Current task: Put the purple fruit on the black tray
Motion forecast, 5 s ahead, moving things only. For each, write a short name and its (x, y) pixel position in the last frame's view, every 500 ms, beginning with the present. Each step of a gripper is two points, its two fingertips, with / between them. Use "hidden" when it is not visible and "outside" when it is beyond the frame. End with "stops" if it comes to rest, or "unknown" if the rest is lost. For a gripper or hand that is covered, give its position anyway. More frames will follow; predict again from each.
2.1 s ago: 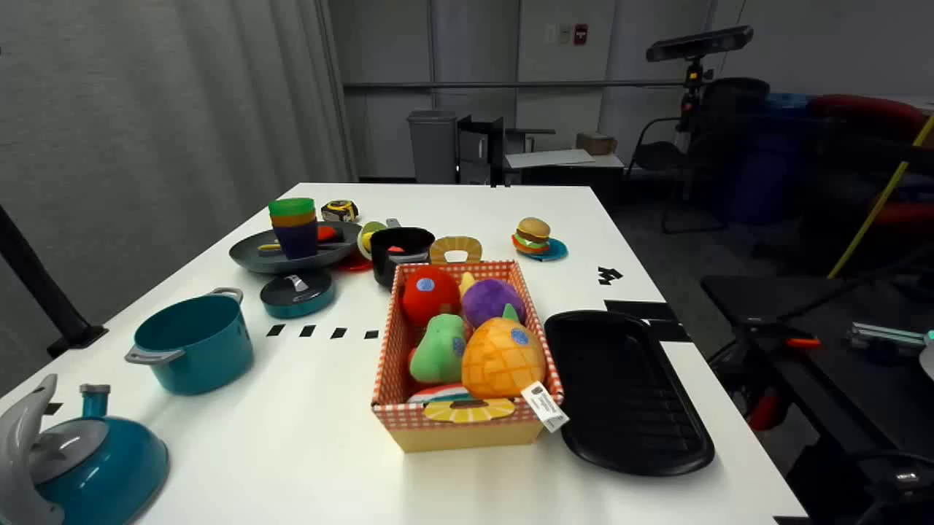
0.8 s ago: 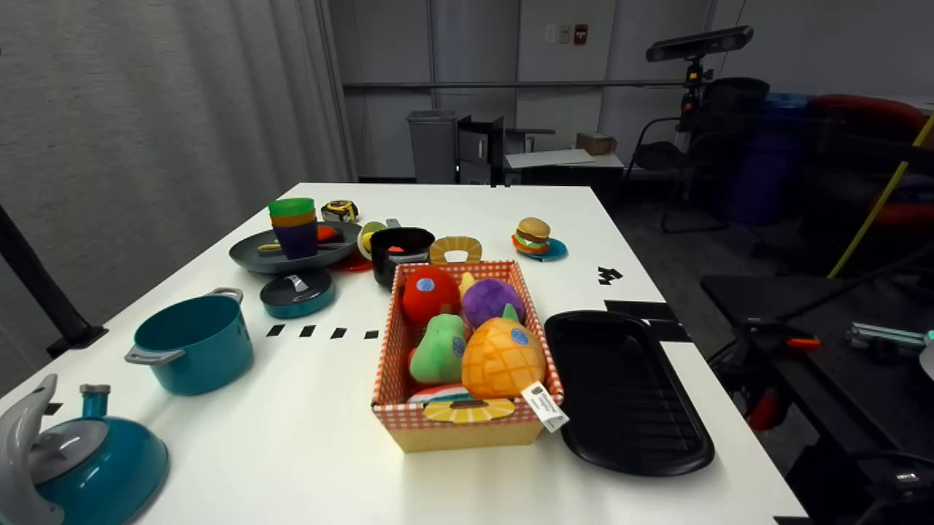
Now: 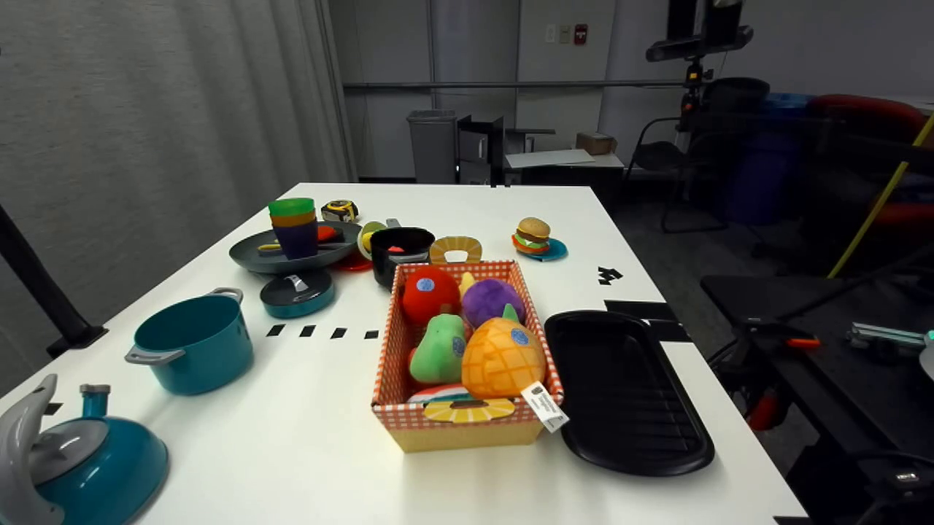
gripper: (679, 35)/(712, 44) (614, 90)/(628, 110) (612, 95)/(625, 116) (587, 127)/(593, 153) (554, 156)/(550, 184) (539, 177)/(532, 207) (540, 195)/(533, 227) (521, 221)/(510, 257) (510, 251)/(497, 289) (500, 270)/(486, 309) (503, 296)/(494, 326)

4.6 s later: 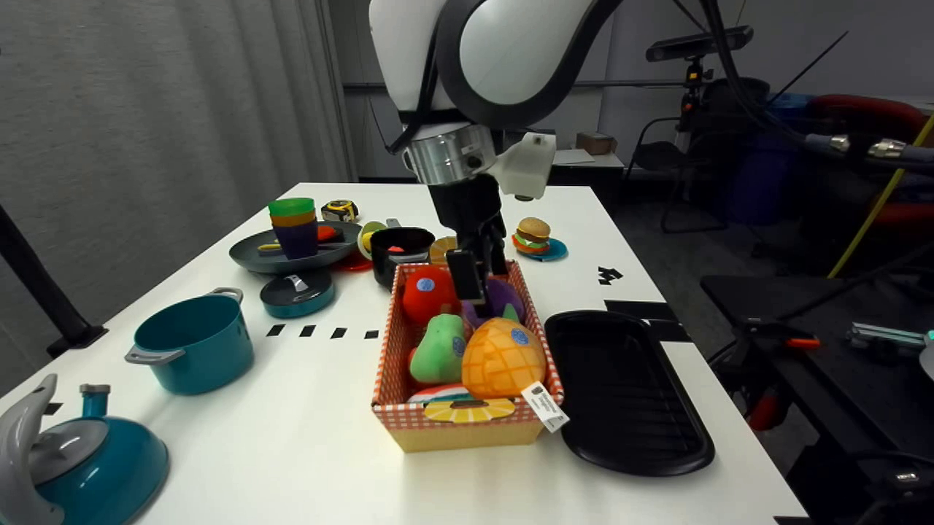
purple plush fruit: (493, 305) (492, 303) (493, 299) (511, 281) (532, 271) (561, 285) (590, 300) (611, 312) (615, 321) (619, 330) (622, 335)
gripper: (500, 274)/(487, 313) (503, 299)/(495, 326) (497, 300)/(494, 312) (500, 275)/(496, 286) (546, 271)/(544, 282) (596, 297)/(595, 310) (612, 306)/(611, 319) (617, 292)/(616, 332) (621, 282)/(621, 331) (622, 262)/(627, 312) (613, 234)/(615, 279)

